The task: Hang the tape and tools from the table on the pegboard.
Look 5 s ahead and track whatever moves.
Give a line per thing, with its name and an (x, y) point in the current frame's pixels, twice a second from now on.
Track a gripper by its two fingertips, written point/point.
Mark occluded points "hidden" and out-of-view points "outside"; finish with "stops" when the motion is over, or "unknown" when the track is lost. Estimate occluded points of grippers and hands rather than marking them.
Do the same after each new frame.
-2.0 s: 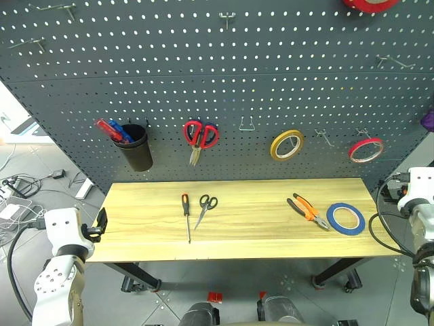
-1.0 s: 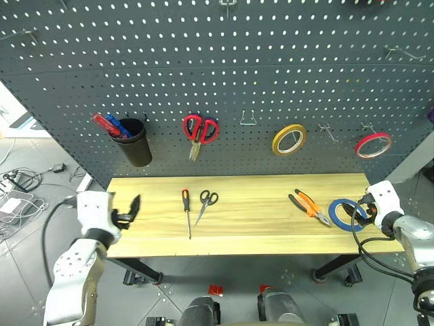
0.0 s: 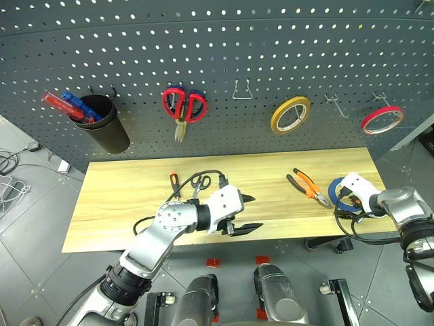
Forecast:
blue tape roll: (345, 194) (347, 181) (349, 168) (349, 136) (334, 125) (319, 114) (309, 106) (297, 104) (296, 106) (300, 107) (307, 107)
orange and black pliers: (307, 187) (305, 185) (302, 184) (298, 181) (296, 180) (294, 179) (290, 178) (284, 175) (282, 174) (280, 172) (277, 168)
small black scissors: (198, 188) (196, 188) (194, 188) (190, 188) (188, 189) (187, 189) (183, 190) (174, 191) (172, 192) (175, 191) (180, 189)
orange and black screwdriver: (177, 194) (175, 195) (172, 196) (169, 197) (169, 198) (168, 198) (165, 200) (158, 203) (155, 204) (158, 202) (163, 200)
left gripper: (263, 224)/(256, 199) (267, 213)/(257, 188) (271, 201)/(259, 176) (275, 188)/(260, 163) (251, 189)/(237, 167) (227, 190)/(213, 170) (220, 196)/(208, 176) (226, 200)/(214, 179) (227, 199)/(215, 179) (220, 198)/(204, 179) (210, 196)/(189, 179)
right gripper: (336, 213)/(347, 200) (336, 200)/(344, 189) (335, 186)/(342, 179) (330, 158)/(337, 153) (313, 167)/(324, 160) (297, 177)/(310, 167) (286, 178)/(299, 168) (282, 183)/(294, 172) (280, 184)/(292, 174) (280, 180)/(289, 173) (279, 176)/(285, 171)

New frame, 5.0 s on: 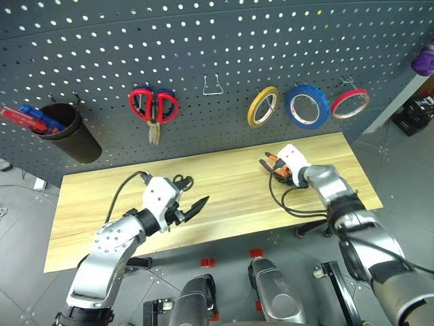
blue tape roll: (307, 107) (310, 108) (311, 108) (315, 108) (319, 108) (322, 109) (322, 109) (322, 109) (324, 109) (323, 107) (325, 106)
orange and black pliers: (277, 168) (249, 103) (213, 29) (216, 43) (223, 56) (231, 69) (231, 68) (231, 68) (233, 69) (231, 65) (231, 63)
small black scissors: (180, 189) (182, 189) (182, 188) (183, 186) (185, 185) (187, 184) (187, 184) (187, 184) (191, 182) (174, 163) (161, 99)
orange and black screwdriver: (163, 200) (163, 200) (162, 200) (164, 197) (166, 196) (168, 194) (168, 194) (168, 194) (170, 194) (166, 192) (165, 192)
left gripper: (210, 196)/(189, 179) (197, 169)/(174, 155) (190, 143)/(163, 131) (191, 150)/(165, 142) (190, 161)/(163, 157) (188, 173)/(161, 171) (189, 183)/(171, 181) (191, 187)/(178, 185) (188, 190)/(182, 188) (171, 172)/(167, 170) (157, 111)/(152, 110)
right gripper: (279, 176)/(285, 171) (245, 110)/(253, 107) (205, 35)/(214, 33) (207, 65)/(221, 62) (211, 93)/(232, 89) (216, 122)/(243, 117) (202, 186)/(220, 164) (198, 199)/(214, 175) (208, 187)/(227, 166) (216, 172)/(237, 144) (205, 145)/(229, 113)

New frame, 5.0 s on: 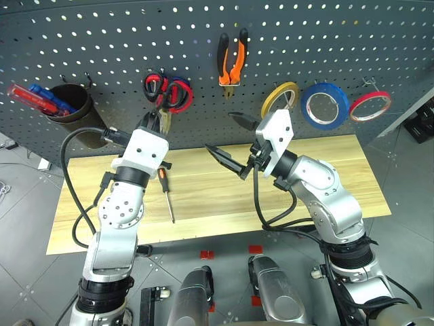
blue tape roll: (325, 106) (325, 106) (325, 106) (325, 106) (325, 106) (326, 104) (328, 103) (327, 102) (325, 101) (321, 99) (320, 99)
orange and black pliers: (231, 63) (233, 62) (233, 62) (232, 62) (232, 62) (234, 60) (233, 57) (232, 56) (231, 56) (224, 54) (223, 55)
small black scissors: (161, 99) (167, 115) (163, 103) (164, 104) (165, 104) (164, 102) (164, 99) (163, 99) (163, 97) (155, 99) (153, 99)
orange and black screwdriver: (165, 192) (166, 192) (166, 192) (166, 191) (166, 191) (165, 188) (163, 187) (122, 113) (73, 20) hidden (23, 61)
left gripper: (157, 111)/(152, 110) (165, 125)/(161, 123) (160, 115)/(155, 113) (166, 136)/(145, 135) (172, 158)/(136, 156) (166, 181)/(140, 180) (165, 181)/(149, 181) (126, 110)/(116, 109) (80, 18)/(68, 18) (16, 0)/(3, 0) (15, 40)/(4, 45)
right gripper: (205, 145)/(229, 113) (208, 139)/(233, 109) (208, 139)/(233, 111) (206, 145)/(230, 116) (203, 151)/(227, 122) (196, 175)/(216, 146) (187, 187)/(204, 157) (179, 175)/(196, 140) (168, 157)/(184, 117) (156, 146)/(174, 107) (149, 140)/(168, 100)

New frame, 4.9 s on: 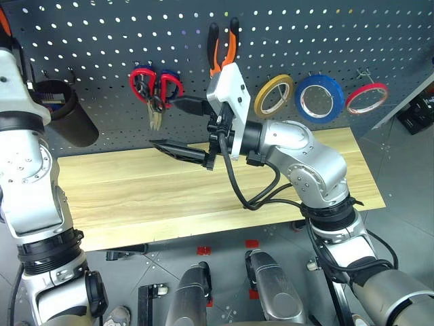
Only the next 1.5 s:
blue tape roll: (319, 98) (320, 100) (315, 113) (317, 134)
orange and black pliers: (222, 55) (224, 56) (227, 74) (240, 99)
small black scissors: (153, 99) (154, 99) (165, 111) (186, 128)
orange and black screwdriver: (18, 56) (44, 79) (69, 92) (108, 108)
left gripper: (16, 39)/(5, 41) (11, 45)/(0, 61) (104, 137)/(52, 137) (117, 173)/(80, 174)
right gripper: (149, 141)/(168, 101) (148, 137)/(168, 97) (205, 155)/(229, 129) (278, 183)/(305, 181)

